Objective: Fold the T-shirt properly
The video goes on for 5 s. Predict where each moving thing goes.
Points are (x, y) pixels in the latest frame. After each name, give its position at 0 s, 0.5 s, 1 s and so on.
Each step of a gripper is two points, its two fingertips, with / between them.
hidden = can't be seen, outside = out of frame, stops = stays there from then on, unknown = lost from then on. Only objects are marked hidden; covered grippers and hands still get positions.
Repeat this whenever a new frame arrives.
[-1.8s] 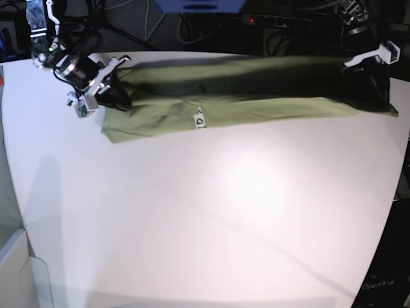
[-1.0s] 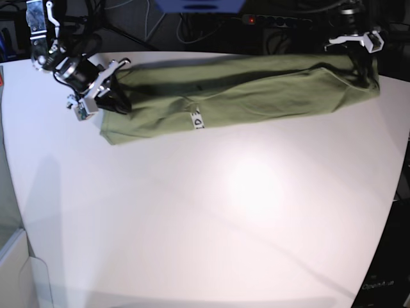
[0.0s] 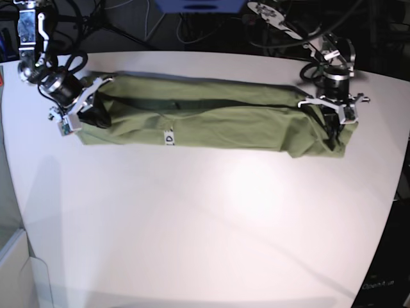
olive green T-shirt: (216, 114) (213, 116) (211, 117) (211, 117) (211, 117) (210, 117) (209, 117) (206, 118) (204, 119) stops
robot's left gripper: (330, 137)/(328, 137) (333, 131)/(331, 131) (336, 126)/(335, 126) (346, 132)/(345, 132) (346, 131)/(344, 131) (357, 124)/(334, 126) (381, 125)/(358, 130) (376, 119)/(355, 125) (391, 124)/(369, 131) (377, 114)/(356, 120) (379, 115)/(358, 120)
robot's right gripper: (110, 128)/(110, 128) (101, 131)/(101, 132) (98, 134)/(97, 134) (98, 137)/(97, 137) (98, 136)/(97, 137) (98, 136)/(97, 136) (100, 136)/(99, 136) (94, 140)/(93, 140) (81, 134)/(65, 135) (74, 134)/(57, 133) (73, 130)/(66, 129)

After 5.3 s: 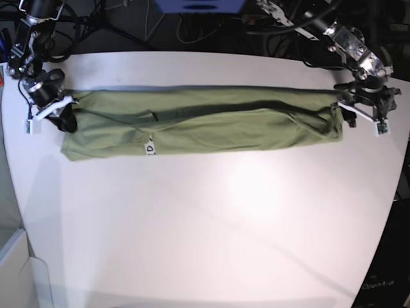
olive green T-shirt: (200, 121) (200, 121) (200, 122) (200, 122) (200, 123) (199, 124) (198, 126) (192, 128) (184, 129) (176, 130) (172, 130)
robot's left gripper: (373, 121)/(352, 125) (387, 122)/(357, 128) (373, 120)/(343, 124) (376, 115)/(346, 116) (357, 119)/(328, 120) (349, 124)/(322, 126) (326, 130)/(323, 131) (328, 138)/(325, 138) (286, 153)/(282, 151) (244, 150)/(241, 147) (212, 147)/(210, 144)
robot's right gripper: (72, 132)/(68, 131) (74, 132)/(71, 131) (74, 132)/(71, 131) (75, 133)/(71, 133) (75, 134)/(71, 133) (77, 135)/(73, 135) (79, 137)/(75, 136) (79, 137)/(75, 136) (79, 137)/(76, 137) (79, 137)/(76, 136) (84, 138)/(80, 137)

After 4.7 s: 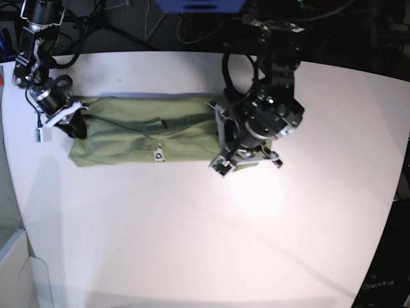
olive green T-shirt: (172, 130) (171, 130) (170, 130) (168, 130) (167, 130) (165, 130) (162, 130) (161, 130) (161, 130) (158, 128) (158, 128)
robot's left gripper: (229, 149)/(227, 147) (213, 141)/(210, 138) (221, 153)/(218, 153) (208, 141)/(204, 142) (201, 150)/(198, 151) (195, 156)/(192, 157) (176, 156)/(173, 157) (188, 151)/(154, 155) (228, 144)/(224, 145) (229, 141)/(228, 142) (231, 137)/(230, 137)
robot's right gripper: (83, 138)/(79, 137) (84, 138)/(80, 137) (84, 138)/(80, 137) (84, 137)/(80, 137) (84, 137)/(80, 137) (84, 137)/(81, 137) (84, 137)/(81, 136) (84, 137)/(81, 136) (84, 136)/(81, 136) (86, 129)/(82, 129) (80, 135)/(65, 137)

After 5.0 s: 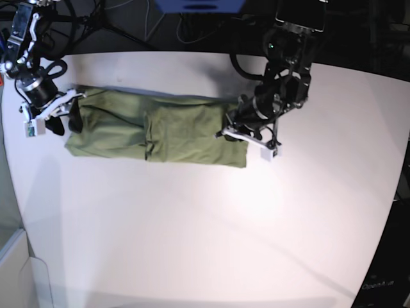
olive green T-shirt: (158, 128) (158, 127) (159, 125) (161, 126) (173, 126) (186, 126) (198, 126) (204, 127) (206, 126) (207, 126) (212, 126)
robot's left gripper: (231, 137)/(230, 137) (230, 134)/(229, 134) (230, 130)/(229, 131) (230, 128)/(229, 128) (229, 128)/(229, 128) (229, 128)/(228, 128) (231, 127)/(230, 128) (230, 136)/(229, 136) (270, 126)/(269, 127) (274, 130)/(273, 130) (259, 131)/(259, 131)
robot's right gripper: (80, 135)/(65, 137) (85, 125)/(68, 126) (97, 122)/(81, 123) (99, 127)/(97, 127) (114, 133)/(112, 134) (161, 128)/(159, 130) (188, 131)/(186, 133) (210, 130)/(208, 132) (204, 134)/(202, 137) (207, 131)/(205, 134) (223, 120)/(221, 122)

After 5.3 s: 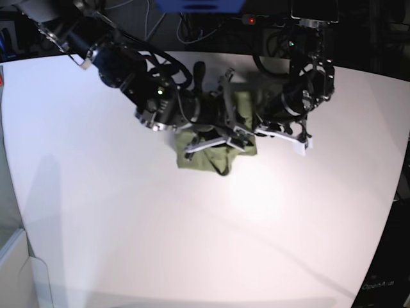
olive green T-shirt: (215, 126) (217, 125) (217, 124) (217, 124) (217, 124) (217, 124) (217, 124) (215, 125) (206, 131) (197, 137) (194, 147)
robot's left gripper: (259, 131)/(259, 131) (259, 130)/(259, 130) (268, 125)/(268, 126) (281, 114)/(281, 114) (292, 105)/(291, 105) (294, 105)/(294, 105) (294, 105)/(293, 105) (289, 94)/(288, 95) (248, 89)/(247, 89) (242, 118)/(242, 118) (245, 161)/(244, 161)
robot's right gripper: (243, 121)/(241, 123) (248, 117)/(246, 120) (251, 112)/(243, 126) (238, 116)/(230, 130) (243, 108)/(236, 122) (217, 114)/(216, 116) (237, 103)/(237, 104) (190, 119)/(189, 120) (183, 116)/(183, 117) (179, 106)/(179, 107) (203, 90)/(203, 91)

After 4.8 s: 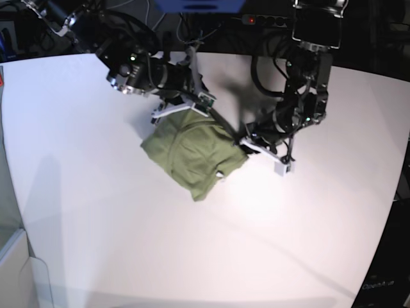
robot's left gripper: (246, 149)/(246, 149) (249, 167)/(248, 168) (248, 146)/(248, 147) (245, 159)/(245, 159) (238, 171)/(237, 171) (229, 187)/(228, 187) (238, 208)/(238, 208) (275, 141)/(274, 141) (284, 115)/(284, 116) (286, 106)/(285, 106) (285, 106)/(285, 106)
robot's right gripper: (205, 96)/(204, 97) (186, 88)/(185, 88) (137, 129)/(137, 129) (126, 143)/(126, 144) (152, 146)/(152, 147) (169, 136)/(169, 136) (116, 140)/(116, 140) (122, 140)/(122, 140) (192, 116)/(191, 117) (209, 149)/(209, 150) (211, 144)/(210, 145)

